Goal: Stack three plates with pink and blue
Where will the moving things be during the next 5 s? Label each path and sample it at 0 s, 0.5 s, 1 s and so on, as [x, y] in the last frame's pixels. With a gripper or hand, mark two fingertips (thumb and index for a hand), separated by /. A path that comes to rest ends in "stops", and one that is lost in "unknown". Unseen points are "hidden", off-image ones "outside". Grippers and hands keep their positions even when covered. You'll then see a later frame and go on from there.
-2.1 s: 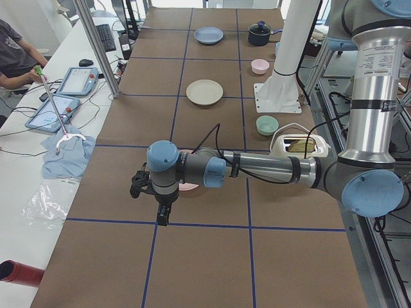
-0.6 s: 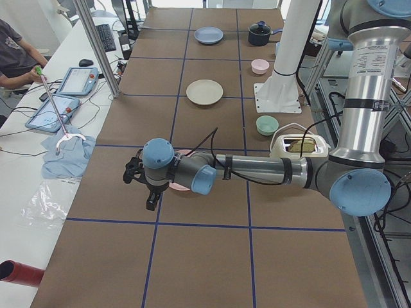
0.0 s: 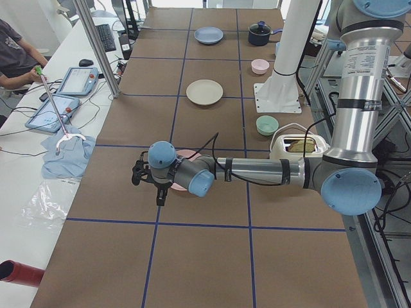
pink plate: [185, 170] [185, 170] [185, 170] [185, 170] [185, 169] [184, 157] [181, 138] [178, 119] [177, 111] [177, 104] [178, 102]
human hand on the right: [44, 66]/[48, 68] [44, 66]/[48, 68] [44, 66]/[48, 68] [41, 66]/[45, 68] [30, 64]/[34, 68] [20, 55]/[23, 57] [10, 41]/[11, 39] [4, 29]/[2, 24] [25, 49]/[26, 48] [44, 66]/[48, 68] [44, 66]/[48, 68]
robot's left gripper: [165, 199]/[168, 179] [170, 198]/[172, 179] [177, 194]/[179, 176] [181, 195]/[183, 178] [183, 194]/[185, 184] [183, 186]/[183, 185] [180, 162]/[180, 161] [178, 131]/[178, 130] [178, 122]/[178, 122] stops
robot's right gripper: [205, 3]/outside [204, 3]/outside [204, 3]/outside [204, 3]/outside [204, 2]/outside [204, 3]/[205, 0] [205, 10]/[205, 6] [205, 21]/[204, 16] [207, 27]/[206, 22] [209, 30]/[208, 26] [210, 31]/[210, 30]

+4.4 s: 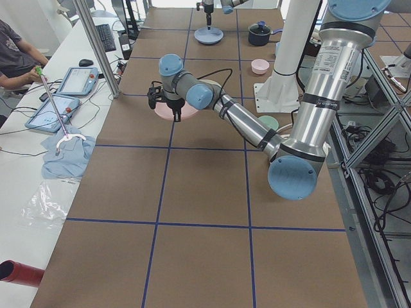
pink plate: [177, 105] [178, 103] [179, 100] [184, 96] [192, 90] [200, 86] [204, 88] stops
blue plate: [209, 35] [209, 34] [209, 33] [205, 29] [199, 22] [194, 19] [191, 21] [191, 22] [190, 32] [189, 47] [197, 77]
human hand on the left: [40, 71]/[44, 77] [40, 71]/[44, 77] [40, 71]/[44, 77] [40, 71]/[44, 77] [40, 71]/[44, 77] [40, 71]/[44, 77] [40, 71]/[44, 77] [40, 71]/[44, 77] [34, 66]/[38, 73] [25, 58]/[28, 65] [2, 38]/[3, 43]
robot's left gripper: [178, 121]/[178, 120] [178, 120]/[178, 119] [178, 118]/[178, 117] [188, 108]/[188, 107] [200, 99]/[200, 98] [205, 99]/[204, 98] [208, 98]/[208, 98] [207, 99]/[207, 97] [207, 102]/[204, 89] [196, 107]/[195, 92] [193, 118]/[192, 102]
robot's right gripper: [209, 30]/[208, 26] [210, 31]/[210, 29] [210, 31]/[210, 30] [206, 21]/[206, 21] [199, 16]/[199, 16] [196, 15]/[196, 15] [193, 17]/[194, 17] [193, 18]/[193, 18] [192, 25]/[192, 25] [193, 48]/[193, 48] [201, 70]/[202, 70]

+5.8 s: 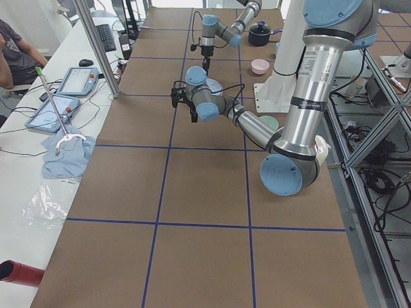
human hand on the left: [1, 36]/[4, 42] [8, 38]/[12, 42] [14, 39]/[20, 43] [25, 53]/[31, 59] [36, 68]/[41, 77] [37, 69]/[43, 77] stops
human hand on the right: [44, 66]/[48, 68] [31, 55]/[31, 56] [18, 44]/[15, 44] [28, 53]/[28, 54] [44, 66]/[48, 68] stops
robot's left gripper: [193, 120]/[193, 105] [192, 121]/[191, 105] [177, 136]/[180, 120] [152, 167]/[161, 151] [149, 208]/[159, 187] [165, 225]/[173, 202] [173, 232]/[179, 209] [174, 227]/[179, 204] stops
robot's right gripper: [206, 77]/[206, 76] [202, 72]/[204, 69] [195, 57]/[198, 52] [195, 39]/[194, 32] [199, 21]/[197, 16] [200, 13]/[200, 8] [201, 8]/[201, 2] [203, 5]/outside [207, 6]/[209, 1] stops

